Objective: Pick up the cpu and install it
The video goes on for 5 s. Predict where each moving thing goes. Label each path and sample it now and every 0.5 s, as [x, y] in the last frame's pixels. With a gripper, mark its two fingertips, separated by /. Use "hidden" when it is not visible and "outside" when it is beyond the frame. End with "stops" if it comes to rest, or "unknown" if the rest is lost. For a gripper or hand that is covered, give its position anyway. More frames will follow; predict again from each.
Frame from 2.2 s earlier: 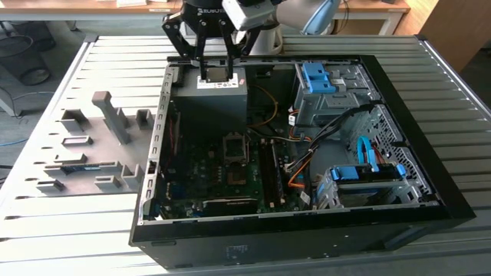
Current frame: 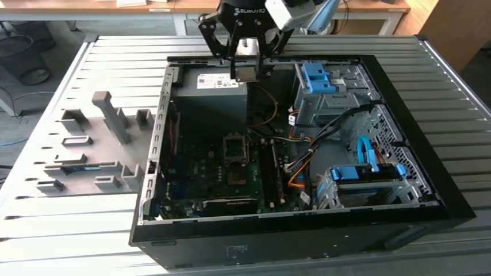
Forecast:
square silver CPU: [246, 74] [253, 74] [256, 72] [256, 71] [256, 70] [256, 70] [256, 73] [256, 80] [255, 87] [255, 95] [255, 102]
gripper: [257, 76]/[235, 77] [264, 76]/[242, 77] [267, 75]/[245, 77] [266, 71]/[245, 73] [266, 69]/[245, 70] [267, 71]/[246, 71] [267, 73]/[246, 73] [267, 80]/[246, 80] [267, 89]/[245, 89] [266, 96]/[245, 96] [267, 103]/[245, 103]

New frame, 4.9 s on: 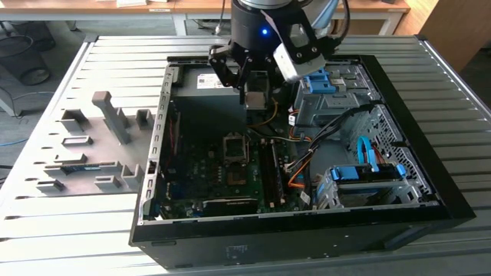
square silver CPU: [255, 100] [255, 111] [255, 120] [253, 129] [253, 133] [252, 135] [252, 135] [252, 136] [251, 138] [251, 140] [251, 142]
gripper: [267, 102]/[245, 102] [267, 111]/[245, 111] [267, 122]/[245, 122] [266, 130]/[243, 130] [264, 135]/[242, 135] [264, 136]/[242, 136] [264, 136]/[242, 136] [263, 136]/[241, 136] [263, 137]/[241, 137] [263, 140]/[241, 140] [263, 142]/[241, 142]

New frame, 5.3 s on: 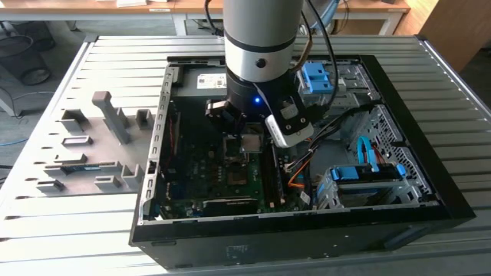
square silver CPU: [251, 143] [251, 145] [250, 147] [250, 149] [250, 151] [250, 152] [250, 153] [250, 155] [249, 156] stops
gripper: [262, 144]/[241, 144] [262, 147]/[241, 147] [262, 148]/[241, 149] [262, 150]/[241, 150] [262, 152]/[241, 152] [261, 153]/[241, 154] [261, 155]/[241, 155] [261, 156]/[241, 156] [261, 157]/[241, 157] stops

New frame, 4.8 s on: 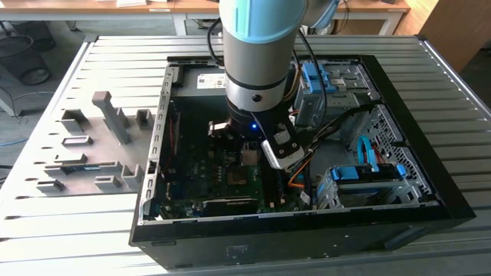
square silver CPU: [249, 158] [247, 160] [245, 162] [241, 165] [238, 167] [238, 170] [238, 171] stops
gripper: [260, 159]/[241, 159] [259, 161]/[240, 162] [257, 163]/[238, 164] [252, 165]/[233, 166] [250, 168]/[231, 168] [250, 170]/[231, 171] [249, 172]/[231, 173] stops

